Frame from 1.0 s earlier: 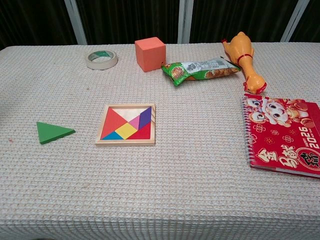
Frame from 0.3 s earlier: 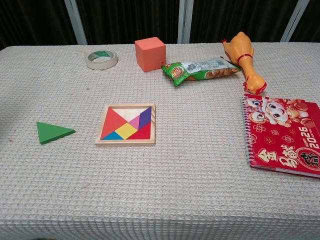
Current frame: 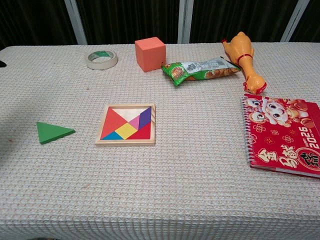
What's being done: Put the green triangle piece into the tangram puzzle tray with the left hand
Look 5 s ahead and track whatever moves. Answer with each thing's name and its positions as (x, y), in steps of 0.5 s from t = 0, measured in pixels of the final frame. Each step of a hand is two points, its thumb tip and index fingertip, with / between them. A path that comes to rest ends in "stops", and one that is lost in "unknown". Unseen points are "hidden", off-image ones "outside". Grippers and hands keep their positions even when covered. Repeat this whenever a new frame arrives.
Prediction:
green triangle piece: (51, 132) (51, 132) (51, 132) (51, 132) (51, 132) (52, 132) (52, 131) (63, 119) (82, 109) (100, 102) (109, 101)
left robot hand: (0, 125)/(6, 65) (31, 144)/(67, 91) (37, 145)/(70, 98) (41, 146)/(71, 107) (42, 146)/(67, 114) (42, 146)/(61, 120) (43, 146)/(57, 124) (55, 133)/(67, 112) (76, 122)/(85, 102) (96, 115)/(101, 96) (107, 114)/(109, 95)

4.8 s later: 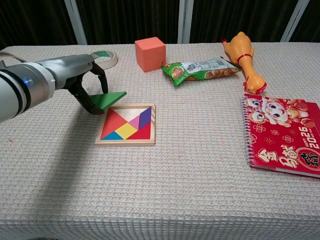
green triangle piece: (105, 99) (115, 104) (123, 108) (126, 109) (127, 110) stops
left robot hand: (103, 112)/(106, 94) (113, 116)/(114, 98) (120, 120)/(120, 102) (124, 122)/(123, 104) (125, 123)/(125, 104) (126, 124)/(127, 105) (126, 123)/(129, 106) (125, 118)/(132, 102) (123, 113)/(131, 94) (118, 112)/(126, 91) (123, 114)/(131, 93)

